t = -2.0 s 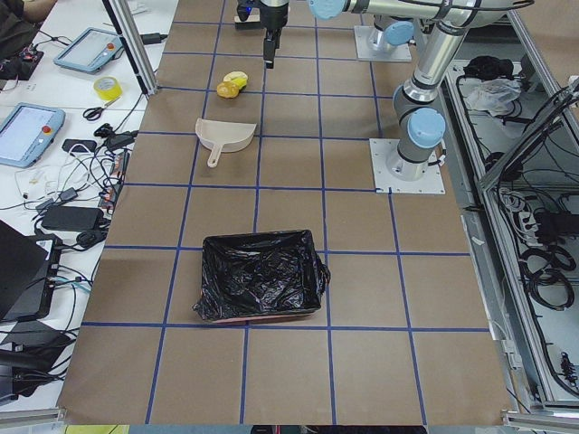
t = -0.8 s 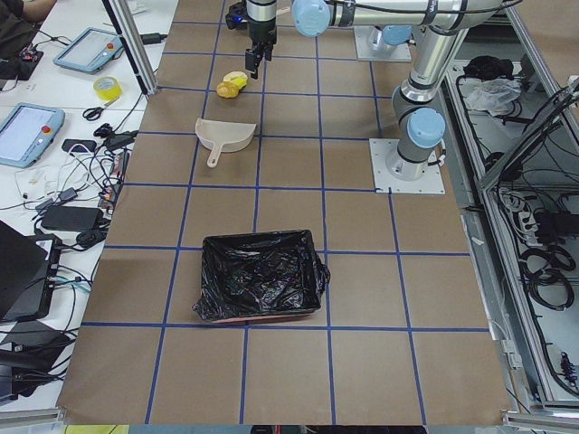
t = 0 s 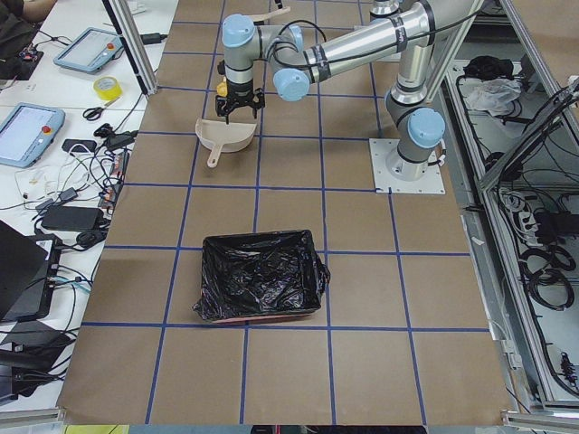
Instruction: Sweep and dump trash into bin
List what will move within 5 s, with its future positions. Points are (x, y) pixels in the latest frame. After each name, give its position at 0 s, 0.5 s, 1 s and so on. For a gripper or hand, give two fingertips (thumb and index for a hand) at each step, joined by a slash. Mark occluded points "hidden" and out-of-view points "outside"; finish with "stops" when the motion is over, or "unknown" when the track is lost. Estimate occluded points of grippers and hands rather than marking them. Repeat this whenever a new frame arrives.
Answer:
beige hand brush with black bristles: (257, 20) (256, 19) (255, 19) (254, 18) (250, 22) (245, 26) (240, 30) (238, 40) (237, 50) (236, 58) (236, 67)
robot's left gripper: (229, 123)/(254, 117) (212, 137)/(238, 138) (203, 144)/(228, 145) (204, 148)/(228, 147) (206, 152)/(229, 150) (206, 155)/(230, 153) (209, 157)/(230, 155) (215, 158)/(225, 157) stops
robot's right gripper: (279, 8)/outside (286, 15)/(284, 5) (286, 16)/(284, 9) (284, 14)/(284, 11) (278, 8)/(277, 5) (271, 15)/(272, 11) (271, 31)/(271, 26) (268, 42)/(269, 37) (268, 55)/(269, 49) (271, 64)/(272, 59) (269, 73)/(271, 68)

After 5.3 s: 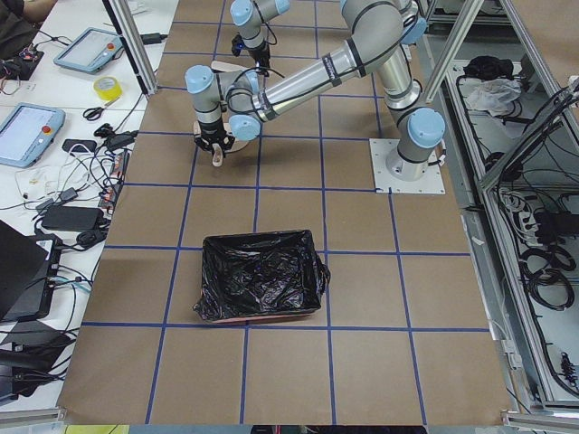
beige dustpan: (223, 137) (223, 137) (223, 137) (223, 137) (223, 137) (223, 137) (223, 137) (223, 137) (223, 137) (226, 142) (229, 147)
beige hand brush with black bristles: (235, 71) (234, 75) (234, 83) (233, 91) (233, 98) (235, 106) (236, 108) (241, 96) (246, 82) (249, 55) (252, 26)
yellow sponge piece: hidden hidden hidden hidden (224, 120) (224, 126) (224, 129) (223, 130) (223, 130) (228, 137) (233, 144)
robot's right gripper: (267, 76)/(268, 71) (262, 81)/(263, 76) (264, 87)/(265, 82) (265, 88)/(265, 83) (267, 95)/(266, 90) (269, 103)/(268, 98) (269, 111)/(268, 106) (275, 113)/(274, 108) (280, 80)/(281, 74) (294, 25)/(295, 20) outside

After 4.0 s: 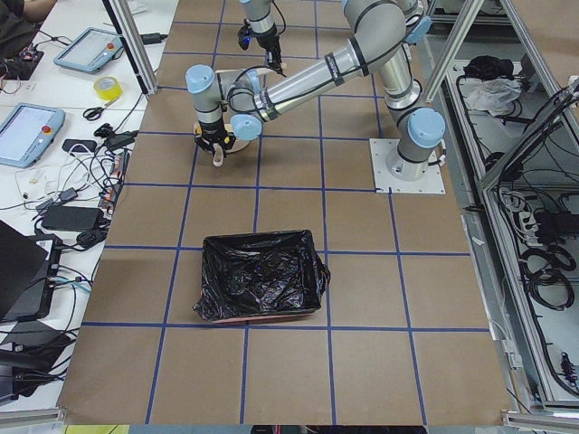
beige dustpan: (223, 137) (226, 142) (229, 148) (237, 158) (262, 190) (281, 221) (282, 253) (282, 284) stops
beige hand brush with black bristles: (246, 80) (249, 52) (252, 23) (253, 2) (249, 8) (246, 13) (246, 16) stops
toy croissant: hidden hidden hidden (247, 150) (271, 182) (289, 213) (289, 243) (289, 272) (288, 279) (289, 277) (293, 269)
yellow sponge piece: (223, 130) (228, 138) (233, 145) (242, 158) (263, 190) (280, 222) (280, 253) (280, 284) (279, 289) (280, 286) (281, 279)
robot's left gripper: (216, 157)/(225, 156) (216, 157)/(224, 156) (216, 163)/(225, 162) (228, 185)/(238, 185) (249, 219)/(261, 220) (257, 262)/(270, 264) (252, 302)/(265, 305) (251, 315)/(265, 319) (249, 322)/(262, 325) (251, 322)/(265, 326) (257, 305)/(270, 307)
robot's right gripper: (280, 75)/(281, 70) (296, 20)/(297, 15) outside outside (278, 4)/(278, 0) (275, 11)/(275, 8) (274, 15)/(274, 11) stops

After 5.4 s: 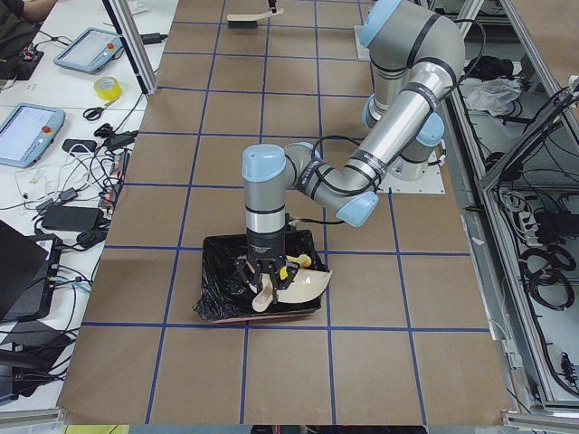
beige dustpan: (288, 284) (287, 287) (288, 285) (290, 280) (290, 275) (291, 270) (291, 267) (291, 265) (290, 262) (290, 259) (289, 256)
orange-yellow toy potato: hidden (271, 269) (272, 264) (273, 255) (275, 253) (276, 250) (276, 249) (277, 249) (277, 249) hidden hidden
robot's left gripper: (262, 300)/(275, 302) (261, 299)/(275, 302) (264, 294)/(278, 297) (272, 284)/(286, 286) (273, 275)/(287, 277) (278, 265)/(292, 267) (279, 261)/(293, 264) (284, 257)/(298, 260) (286, 252)/(300, 254) (284, 248)/(298, 251) (285, 241)/(299, 245)
robot's right gripper: (273, 12)/(273, 2) outside outside outside outside outside outside stops

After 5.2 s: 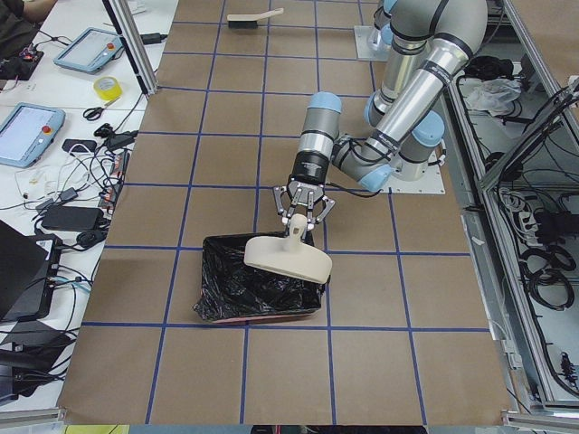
beige dustpan: (289, 255) (286, 253) (284, 251) (280, 239) (272, 213) (258, 171) (246, 151) (236, 142) (230, 135) (228, 133) (225, 130)
robot's left gripper: (286, 239)/(301, 242) (289, 232)/(303, 236) (277, 237)/(291, 241) (257, 236)/(271, 241) (253, 219)/(266, 223) (243, 181)/(256, 184) (236, 154)/(247, 156) (229, 155)/(239, 154) (217, 148)/(226, 148) (212, 148)/(221, 148) (212, 149)/(221, 149)

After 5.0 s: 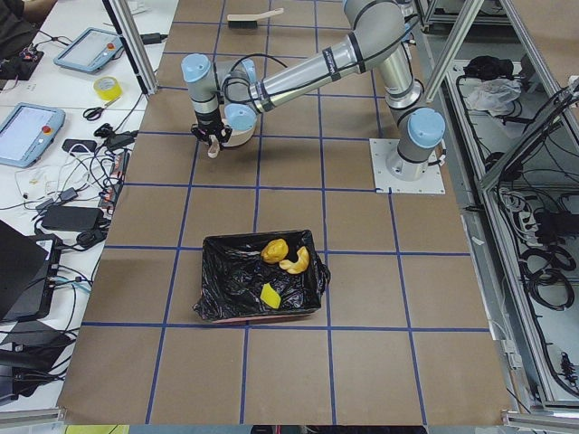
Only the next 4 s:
human hand: outside outside outside (56, 4)/(59, 10) (62, 7)/(69, 14) (59, 2)/(69, 11) (60, 1)/(69, 8) (61, 1)/(70, 5) (61, 0)/(71, 2)
robot's left gripper: (213, 149)/(221, 149) (213, 147)/(221, 147) (212, 146)/(222, 146) (206, 138)/(223, 138) (215, 107)/(234, 104) (233, 87)/(250, 79) (253, 80)/(263, 67) (272, 75)/(275, 58) (284, 70)/(285, 52)

